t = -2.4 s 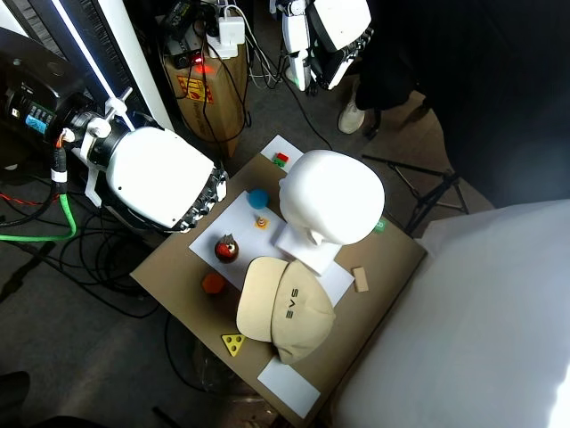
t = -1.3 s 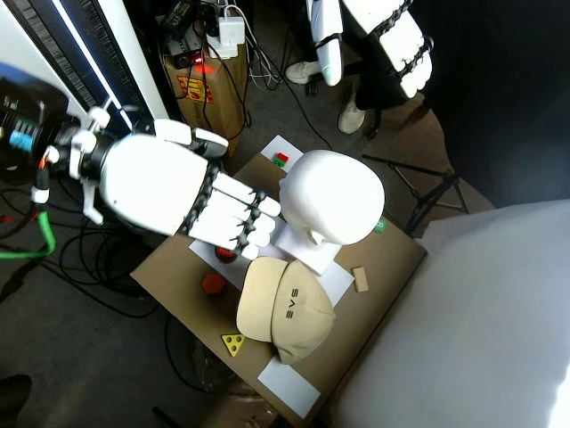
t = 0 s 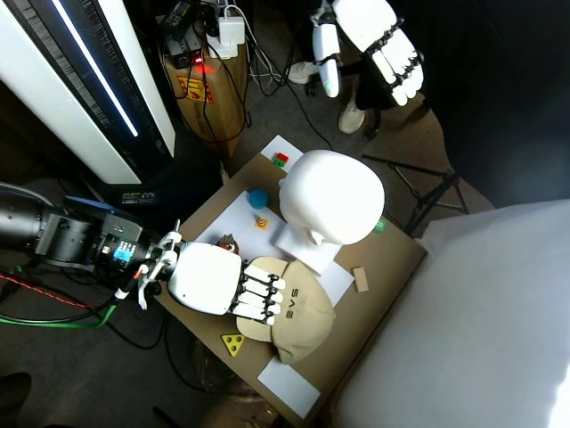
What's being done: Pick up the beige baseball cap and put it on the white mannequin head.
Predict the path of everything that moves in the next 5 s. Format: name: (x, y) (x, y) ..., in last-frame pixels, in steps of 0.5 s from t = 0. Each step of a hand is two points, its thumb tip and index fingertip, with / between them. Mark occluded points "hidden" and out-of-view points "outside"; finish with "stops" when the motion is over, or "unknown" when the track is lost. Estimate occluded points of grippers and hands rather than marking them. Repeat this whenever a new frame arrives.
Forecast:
beige baseball cap: (286, 309) (286, 309) (286, 309) (288, 309) (289, 309) (281, 310) (286, 312) (296, 313) (325, 312) (365, 296) (392, 241)
left robot hand: (252, 266)/(283, 284) (263, 270)/(292, 288) (273, 274)/(302, 291) (282, 275)/(312, 287) (283, 277)/(311, 292) (281, 279)/(298, 287) (293, 283)/(309, 294) (310, 289)/(331, 305) (338, 281)/(364, 298) (377, 245)/(408, 258) (388, 177)/(419, 178)
right robot hand: (332, 95)/(402, 103) (332, 103)/(400, 113) (332, 112)/(399, 122) (333, 119)/(400, 130) (330, 121)/(396, 134) (329, 118)/(392, 131) (325, 117)/(388, 133) (320, 118)/(384, 137) (327, 117)/(391, 134) (329, 116)/(393, 133) (332, 111)/(395, 130)

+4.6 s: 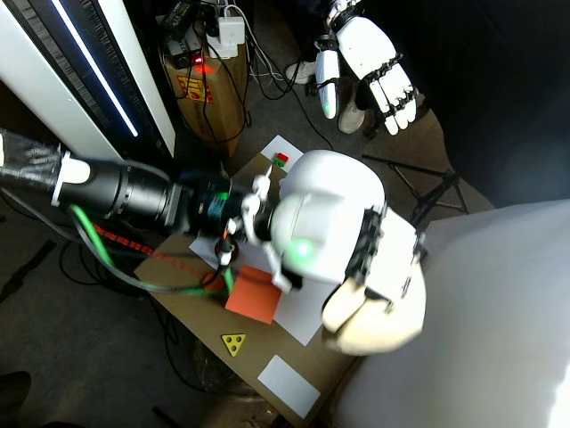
beige baseball cap: (374, 292) (397, 228) (370, 205) (348, 197) (331, 191) (328, 190) (324, 187) (319, 187) (314, 187) stops
left robot hand: (385, 236)/(417, 248) (389, 163)/(420, 160) (352, 141)/(379, 133) (326, 138)/(348, 131) (305, 137)/(322, 132) (299, 139)/(316, 133) (293, 137)/(310, 131) (276, 140)/(297, 138) (256, 144)/(282, 146) (244, 152)/(269, 156) (234, 160)/(256, 167)
right robot hand: (330, 116)/(393, 133) (333, 110)/(396, 130) (334, 107)/(398, 126) (332, 109)/(396, 127) (330, 112)/(393, 128) (333, 112)/(396, 126) (336, 111)/(399, 123) (337, 111)/(400, 123) (338, 111)/(401, 123) (353, 108)/(411, 120) (371, 105)/(423, 117)

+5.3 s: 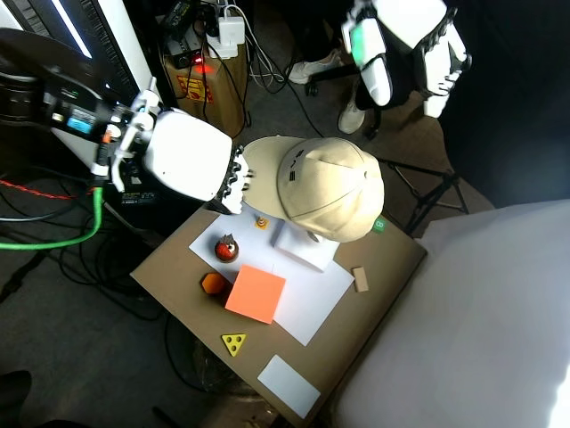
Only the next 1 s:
left robot hand: (228, 165)/(248, 173) (226, 164)/(240, 160) (226, 164)/(241, 161)
right robot hand: (382, 103)/(431, 115) (342, 71)/(367, 60) (311, 78)/(337, 70)

